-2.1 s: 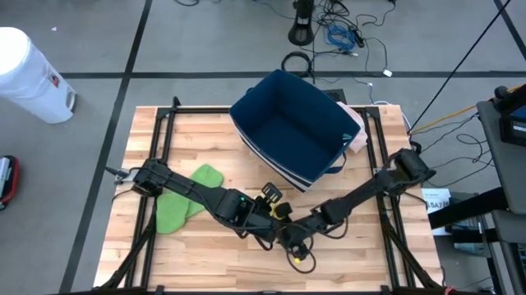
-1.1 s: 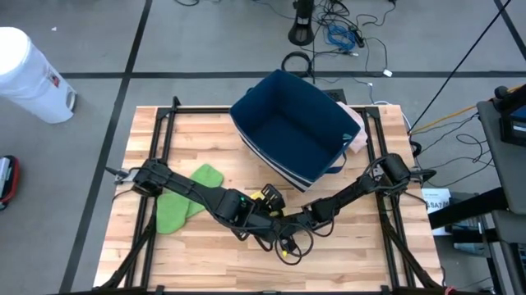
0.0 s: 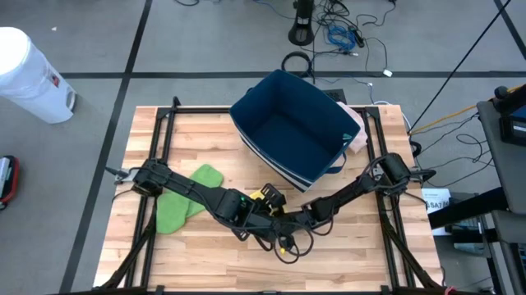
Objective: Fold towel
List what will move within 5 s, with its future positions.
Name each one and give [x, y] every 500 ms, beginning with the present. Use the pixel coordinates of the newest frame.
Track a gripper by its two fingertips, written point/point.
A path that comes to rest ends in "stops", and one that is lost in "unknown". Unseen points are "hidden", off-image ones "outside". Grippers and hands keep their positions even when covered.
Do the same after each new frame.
yellow towel: [268, 209] [269, 209] [271, 210] [271, 212] [272, 217] [272, 217] [271, 218] [281, 222] [298, 229] [315, 236] [308, 228]
robot's left gripper: [268, 208]/[268, 208] [267, 208]/[267, 208] [267, 209]/[267, 209] [277, 209]/[277, 209] [278, 207]/[278, 207] [279, 208]/[279, 208] [279, 207]/[279, 207] [286, 207]/[286, 207] [307, 219]/[307, 219] [312, 214]/[312, 214] [305, 200]/[305, 200]
robot's right gripper: [266, 225]/[265, 222] [268, 224]/[268, 224] [295, 240]/[295, 240] [339, 240]/[339, 240] [348, 236]/[348, 236] [348, 235]/[348, 235] [348, 234]/[348, 234] [348, 234]/[348, 234] [348, 234]/[348, 234] [346, 235]/[346, 235] [344, 237]/[344, 237]

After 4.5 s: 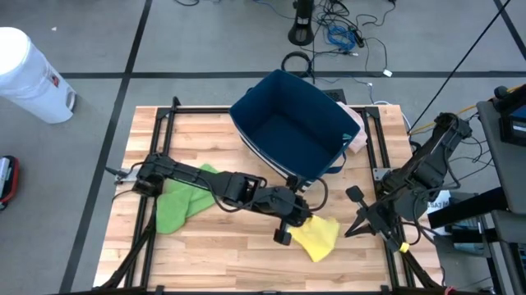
yellow towel: [315, 236] [308, 228] [301, 220] [299, 217] [299, 216] [297, 224] [296, 238] [294, 253] [297, 257] [307, 252] [305, 266]
robot's left gripper: [312, 214]/[312, 214] [305, 200]/[305, 200] [300, 188]/[300, 188] [292, 192]/[292, 192] [287, 202]/[287, 202] [284, 202]/[284, 202] [274, 208]/[274, 208] [256, 228]/[256, 228] [256, 218]/[256, 219] [262, 242]/[262, 242] [270, 244]/[270, 244]
robot's right gripper: [346, 235]/[346, 235] [344, 237]/[344, 237] [320, 243]/[320, 241] [289, 240]/[287, 232] [281, 233]/[280, 227] [284, 239]/[284, 239] [309, 259]/[309, 259] [338, 274]/[338, 274] [337, 268]/[337, 268] [349, 277]/[349, 277] [345, 276]/[345, 276]

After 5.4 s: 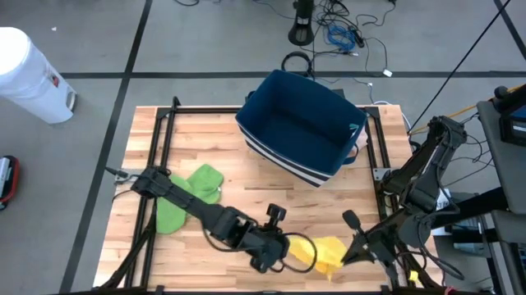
yellow towel: [318, 254] [323, 238] [318, 234] [314, 229] [312, 227] [309, 225] [307, 223] stops
robot's left gripper: [287, 237]/[287, 237] [299, 214]/[299, 214] [293, 194]/[293, 197] [289, 196]/[290, 203] [283, 208]/[283, 216] [299, 246]/[297, 255] [313, 248]/[310, 257] [316, 248]/[312, 256] [317, 243]/[314, 250] [314, 246]/[314, 246] [311, 246]/[311, 246]
robot's right gripper: [342, 262]/[342, 262] [338, 244]/[338, 244] [320, 231]/[320, 231] [301, 213]/[300, 213] [300, 207]/[297, 195] [322, 226]/[317, 211] [338, 245]/[334, 232] [340, 240]/[337, 227] [339, 237]/[336, 226] [338, 238]/[336, 230] [339, 243]/[335, 232]

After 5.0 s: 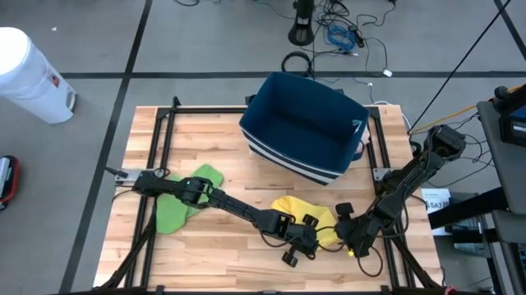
yellow towel: [306, 220] [306, 220] [309, 231] [313, 257] [314, 272] [317, 273] [318, 263] [316, 257] [317, 265] [315, 266] [310, 261]
robot's left gripper: [311, 246]/[311, 246] [310, 248]/[310, 248] [307, 257]/[307, 257] [305, 269]/[305, 269] [301, 263]/[301, 263] [299, 273]/[299, 273] [298, 263]/[298, 263] [298, 256]/[298, 256] [294, 262]/[294, 262] [294, 249]/[294, 249] [297, 231]/[297, 231]
robot's right gripper: [339, 243]/[335, 232] [339, 237]/[337, 231] [335, 244]/[335, 243] [346, 265]/[346, 265] [349, 266]/[349, 266] [352, 276]/[352, 276] [349, 264]/[349, 264] [346, 260]/[345, 260] [348, 269]/[348, 269] [337, 249]/[337, 249] [333, 229]/[333, 229]

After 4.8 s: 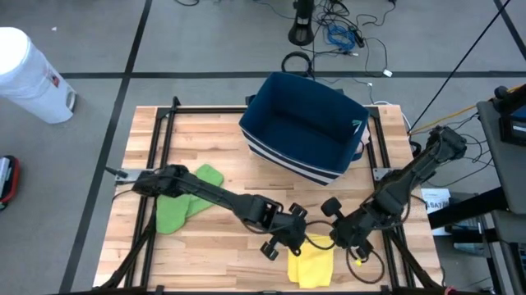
robot's left gripper: [295, 238]/[295, 238] [297, 239]/[297, 239] [297, 252]/[297, 252] [297, 262]/[297, 262] [297, 270]/[296, 270] [300, 271]/[295, 275] [300, 265]/[295, 269] [302, 256]/[298, 260] [309, 251]/[305, 255] [299, 221]/[295, 226] [266, 187]/[264, 193]
robot's right gripper: [332, 237]/[332, 237] [331, 238]/[331, 238] [333, 256]/[333, 256] [338, 274]/[336, 272] [337, 280]/[333, 276] [339, 283]/[330, 274] [328, 274]/[321, 264] [324, 265]/[317, 256] [320, 267]/[313, 258] [333, 261]/[324, 251] [363, 224]/[355, 212]

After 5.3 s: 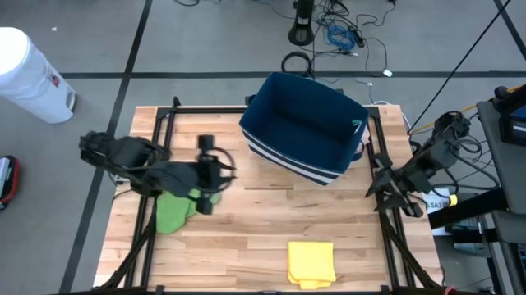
robot's left gripper: [237, 168]/[237, 175] [198, 151]/[200, 159] [184, 153]/[186, 160] [192, 177]/[192, 183] [193, 178]/[192, 184] [201, 178]/[200, 184] [211, 176]/[210, 181] [219, 175]/[219, 180] [221, 171]/[221, 176] [221, 168]/[221, 173] [220, 174]/[220, 178]
robot's right gripper: [374, 210]/[366, 198] [386, 194]/[378, 182] [388, 193]/[380, 181] [381, 200]/[373, 188] [385, 190]/[378, 178] [373, 180]/[369, 168] [353, 192]/[350, 180] [342, 218]/[336, 207] [336, 240]/[330, 232] [332, 249]/[326, 242] [331, 253]/[325, 246]

